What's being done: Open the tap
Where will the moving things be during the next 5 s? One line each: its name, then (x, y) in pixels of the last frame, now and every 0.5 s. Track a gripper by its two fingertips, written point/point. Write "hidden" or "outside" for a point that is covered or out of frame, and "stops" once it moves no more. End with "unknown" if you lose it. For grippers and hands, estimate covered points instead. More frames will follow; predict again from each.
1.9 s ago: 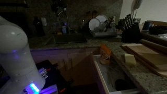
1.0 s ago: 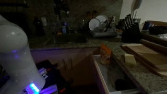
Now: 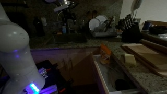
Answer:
gripper: (75, 24)/(68, 26) (77, 28)/(70, 29) (77, 27)/(71, 28) (77, 28)/(70, 29) (74, 28)/(68, 28) (75, 28)/(69, 28) (76, 32)/(71, 32) (76, 27)/(70, 28) (77, 30)/(72, 30) (77, 30)/(72, 31) (74, 29)/(69, 29)

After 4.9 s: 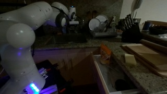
gripper: (75, 29)/(70, 29) (75, 30)/(70, 30) (75, 31)/(70, 32) (75, 30)/(70, 31) (74, 30)/(69, 30) (74, 30)/(69, 31) (74, 30)/(69, 30) (74, 31)/(71, 31) (74, 31)/(73, 31) stops

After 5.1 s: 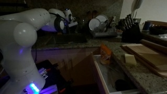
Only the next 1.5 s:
gripper: (75, 31)/(74, 31) (75, 31)/(74, 31) (79, 31)/(79, 31) (81, 31)/(79, 31)

